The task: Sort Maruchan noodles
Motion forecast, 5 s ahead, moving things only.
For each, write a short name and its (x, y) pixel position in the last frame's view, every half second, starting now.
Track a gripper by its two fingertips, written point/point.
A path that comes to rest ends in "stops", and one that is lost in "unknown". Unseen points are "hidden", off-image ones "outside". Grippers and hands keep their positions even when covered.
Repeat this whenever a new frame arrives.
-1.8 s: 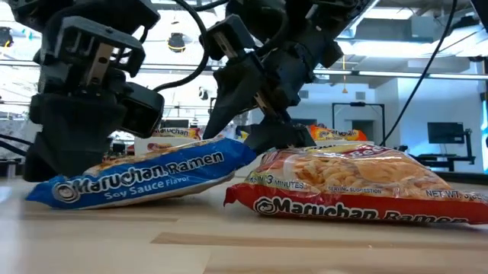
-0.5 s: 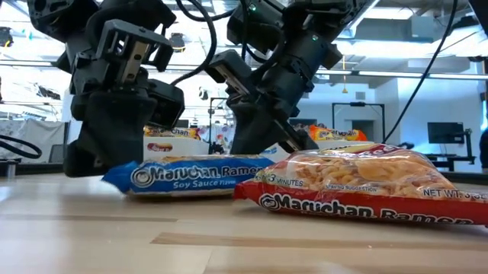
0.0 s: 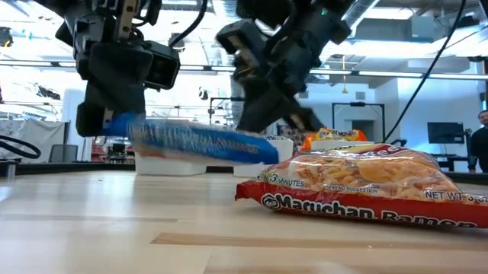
blue ramen packet: (191, 142) (241, 160) (249, 172) (249, 172) (248, 172) (239, 172) (240, 166) (250, 147) (261, 123) (270, 108) (266, 127)
robot's left gripper: (145, 119)/(145, 119) (156, 104)/(156, 104) (181, 113)/(181, 113) (192, 129)/(196, 123) (212, 156)/(216, 151) (213, 171)/(217, 165) (213, 167)/(218, 161) (225, 111)/(228, 105) (221, 73)/(222, 67) (210, 68)/(212, 63) (208, 72)/(209, 67)
robot's right gripper: (239, 139)/(239, 139) (249, 89)/(249, 89) (262, 77)/(265, 82) (276, 117)/(293, 132) (273, 151)/(291, 163) (264, 171)/(284, 186) (272, 177)/(273, 177) (282, 139)/(282, 139) (284, 96)/(284, 96) (285, 106)/(285, 106) (279, 118)/(279, 118)

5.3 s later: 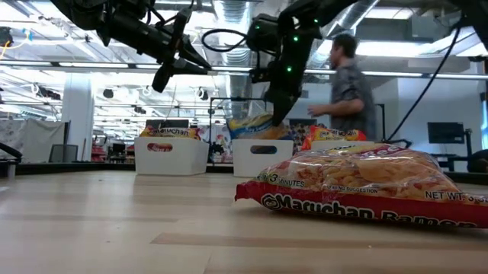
white bin with blue packets: (262, 158) (255, 158) stops
robot's left gripper: (208, 71)/(210, 67) (205, 76)/(208, 72) (206, 75)/(208, 71) (206, 75)/(208, 71) (206, 75)/(208, 71) (195, 61)/(197, 57) (187, 58)/(189, 53) (185, 61)/(188, 58) (186, 61)/(188, 57) (183, 64)/(186, 60) (183, 66)/(185, 62)
robot's right gripper: (276, 125)/(276, 125) (273, 129)/(273, 129) (274, 136)/(274, 136) (277, 137)/(281, 136) (298, 124)/(302, 123) (262, 93)/(268, 96) (254, 120)/(260, 123) (252, 123)/(257, 126) (249, 98)/(254, 103) (238, 109)/(242, 119) (248, 135)/(253, 141)

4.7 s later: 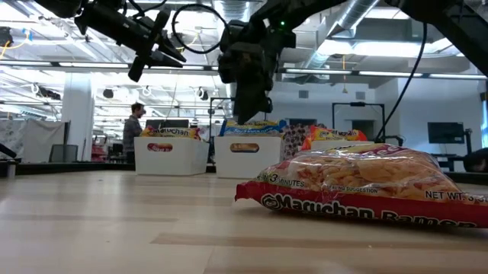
blue ramen packet: (252, 141) (255, 141) (262, 143) stops
red ramen packet: (368, 188) (368, 188) (368, 188) (368, 188) (368, 188) (368, 188) (368, 188) (368, 188) (368, 188) (368, 188) (358, 178)
white bin with blue packets: (249, 158) (252, 158) (260, 158) stops
robot's left gripper: (183, 65)/(185, 61) (183, 66)/(185, 62) (183, 65)/(185, 62) (187, 48)/(188, 43) outside (129, 9)/(127, 1) (119, 9)/(117, 0) (100, 5)/outside (110, 18)/(109, 7) (132, 31)/(132, 21) (135, 21)/(135, 10)
robot's right gripper: (237, 113)/(241, 123) (254, 141)/(258, 145) (266, 146)/(271, 148) (268, 82)/(272, 88) (295, 17)/(303, 31) (353, 23)/(365, 38) (372, 26)/(391, 45) (377, 8)/(386, 20) (397, 9)/(404, 20) (405, 31)/(410, 53) (395, 91)/(399, 115)

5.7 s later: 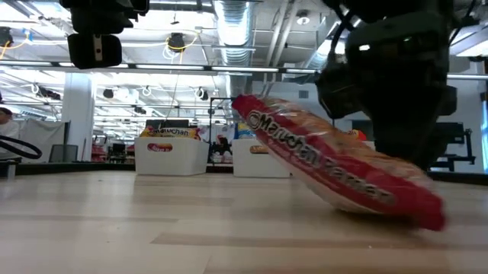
red ramen packet: (340, 161) (333, 158) (311, 138) (280, 108) (251, 72) (231, 12) (230, 0) hidden hidden hidden hidden
robot's left gripper: (129, 21)/(129, 9) (133, 24)/(132, 12) (132, 43)/(132, 27) (162, 61)/(163, 40) (185, 48)/(186, 27) (200, 42)/(202, 23) (208, 11)/outside outside outside outside outside
robot's right gripper: (390, 196)/(399, 210) (385, 204)/(386, 205) (334, 146)/(334, 146) (308, 85)/(308, 85) (268, 37)/(268, 37) outside outside outside outside outside outside

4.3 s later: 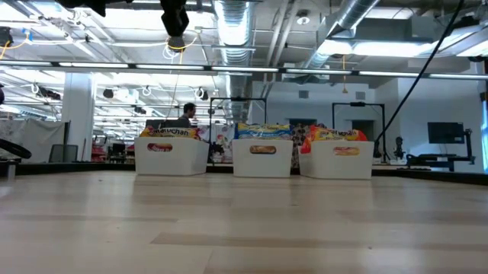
red ramen packet: hidden hidden hidden hidden (207, 10) (194, 62) (168, 91) (167, 111) (174, 128) (175, 134) (176, 134)
robot's left gripper: outside outside outside outside outside (192, 49)/(192, 45) (166, 79)/(166, 76) (166, 98)/(166, 95) (178, 115)/(178, 113) (171, 128)/(172, 125) (170, 127)/(174, 117)

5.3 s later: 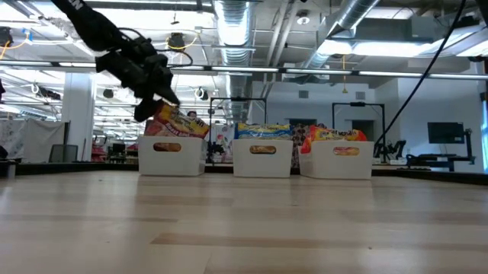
robot's left gripper: (175, 117)/(179, 105) (179, 109)/(184, 97) (169, 123)/(173, 112) (166, 125)/(170, 114) (165, 97)/(168, 84) (151, 139)/(154, 131) (158, 141)/(162, 137) (177, 110)/(181, 100) (180, 33)/(180, 18) outside (125, 38)/(115, 22)
robot's right gripper: outside outside outside outside outside outside outside outside outside outside/(312, 2) outside

